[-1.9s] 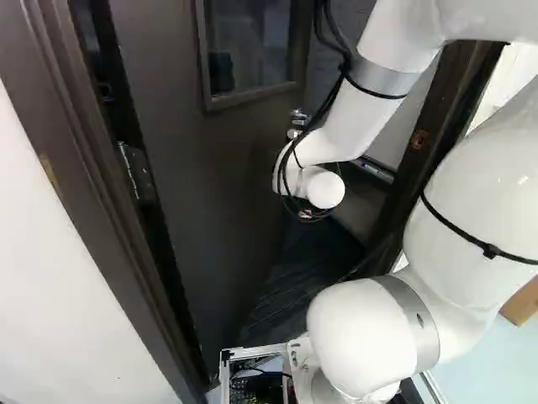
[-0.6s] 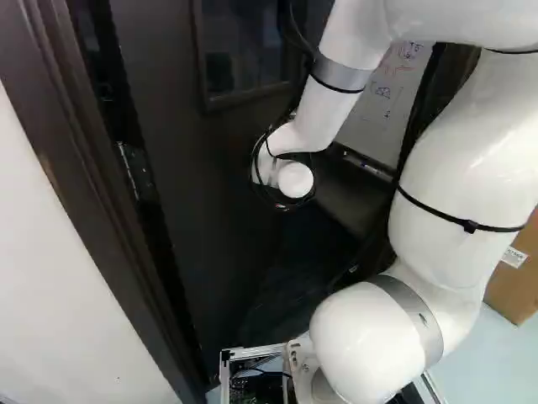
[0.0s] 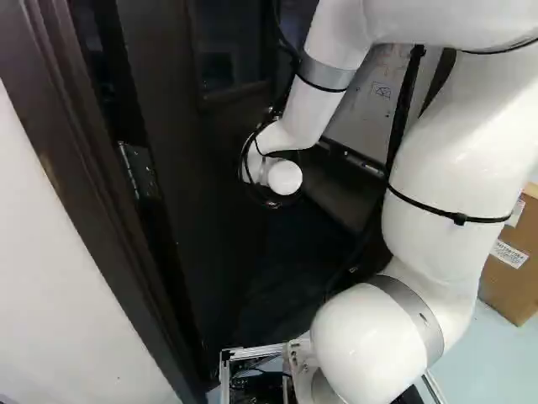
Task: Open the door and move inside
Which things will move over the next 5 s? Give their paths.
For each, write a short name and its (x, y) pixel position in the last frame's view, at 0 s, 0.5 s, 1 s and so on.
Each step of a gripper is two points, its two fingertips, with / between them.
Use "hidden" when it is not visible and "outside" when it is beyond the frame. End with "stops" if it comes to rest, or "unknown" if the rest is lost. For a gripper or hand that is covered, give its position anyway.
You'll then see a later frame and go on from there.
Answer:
dark brown door with window: (208, 151) (203, 150) (196, 149) (189, 149) (183, 149) (175, 150) (168, 151) (161, 152) (155, 153) (149, 154) (147, 155)
robot's right gripper: (254, 160)/(286, 167) (244, 160)/(276, 165) (232, 160)/(265, 163) (223, 160)/(256, 162) (213, 160)/(245, 160) (202, 160)/(234, 159) (192, 160)/(225, 157) (182, 161)/(215, 156) (172, 162)/(205, 156) (171, 162)/(204, 155) (182, 161)/(214, 155)

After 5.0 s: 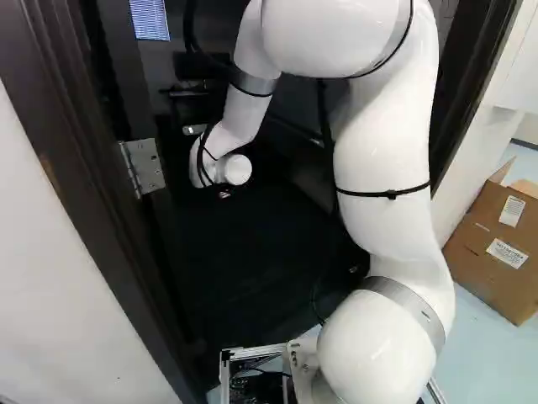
robot's right gripper: (182, 161)/(214, 155) (195, 159)/(226, 154) (208, 157)/(239, 153) (220, 157)/(250, 153) (226, 158)/(257, 154) (231, 158)/(262, 155) (243, 161)/(274, 158) (259, 168)/(292, 165) (271, 176)/(306, 174) (277, 182)/(314, 180) (278, 183)/(315, 181)

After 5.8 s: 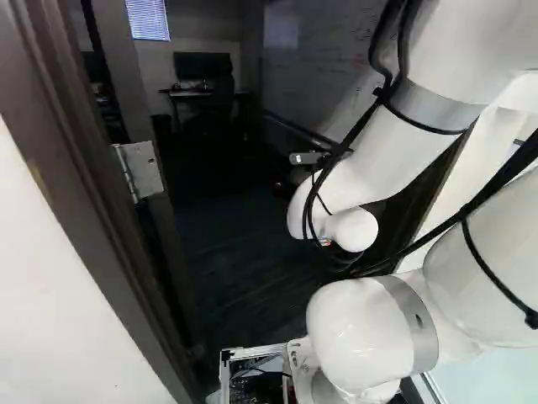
dark brown door with window: (144, 157) (128, 166) (125, 172) (136, 174) (136, 180) (121, 190) (102, 203) (89, 214) (81, 224) (76, 232) (68, 244)

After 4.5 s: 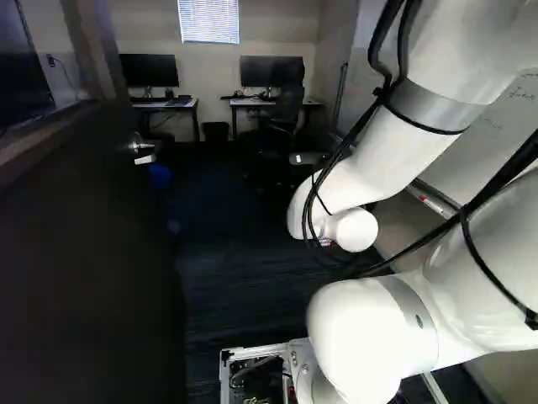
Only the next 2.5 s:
dark brown door with window: (76, 232) (68, 244) (59, 261) (46, 286) (37, 307) (35, 310)

